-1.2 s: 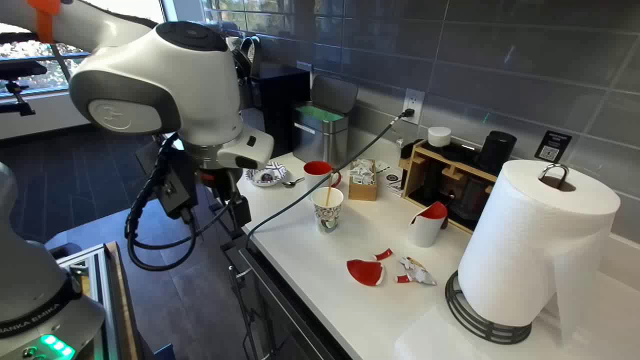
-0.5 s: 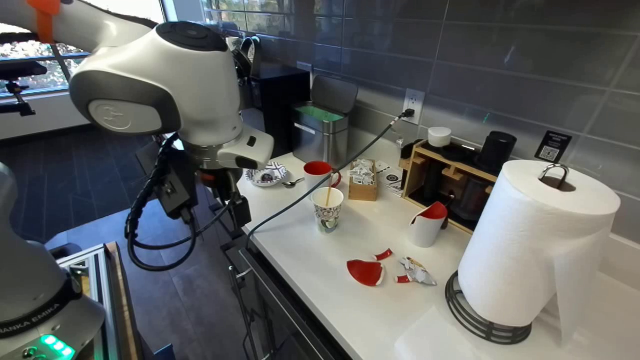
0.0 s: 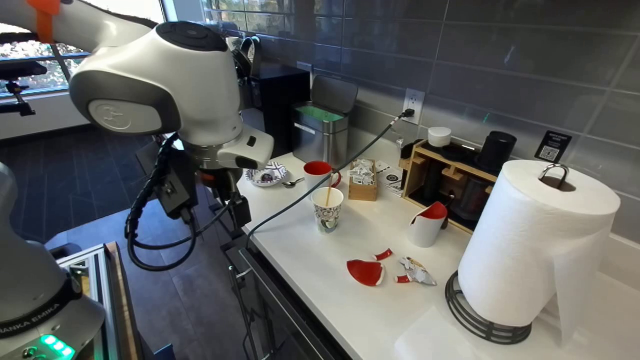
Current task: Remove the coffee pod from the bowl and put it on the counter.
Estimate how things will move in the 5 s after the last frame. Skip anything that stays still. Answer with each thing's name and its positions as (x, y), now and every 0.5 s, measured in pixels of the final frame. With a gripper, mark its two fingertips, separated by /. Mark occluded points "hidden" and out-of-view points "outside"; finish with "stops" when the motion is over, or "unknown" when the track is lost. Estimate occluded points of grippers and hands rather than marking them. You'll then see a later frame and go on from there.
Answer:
gripper: (239, 227)/(220, 198) (239, 227)/(220, 198) (239, 226)/(220, 198) (261, 172)/(238, 159) (278, 151)/(251, 150) (281, 148)/(254, 149) (275, 151)/(249, 152) (263, 163)/(238, 163) (267, 171)/(243, 171) (274, 171)/(251, 172) (278, 175)/(257, 176)

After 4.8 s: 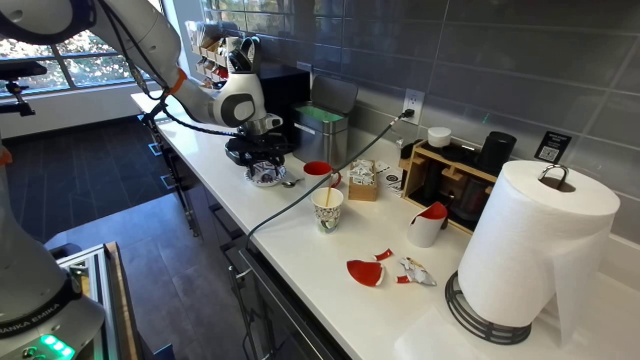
small coffee pod: (266, 178) (266, 178) (268, 176) (265, 163) (252, 171) (244, 189) (243, 199) (250, 198) (257, 199) (261, 201) (263, 202)
gripper: (277, 174)/(255, 174) (278, 177)/(260, 177) (276, 175)/(264, 176) (274, 162)/(262, 163) (261, 171)/(248, 172) (248, 196)/(234, 195) (252, 199)/(238, 198) (257, 194)/(243, 194) (267, 199)/(253, 200) (276, 196)/(253, 197) (276, 183)/(250, 184)

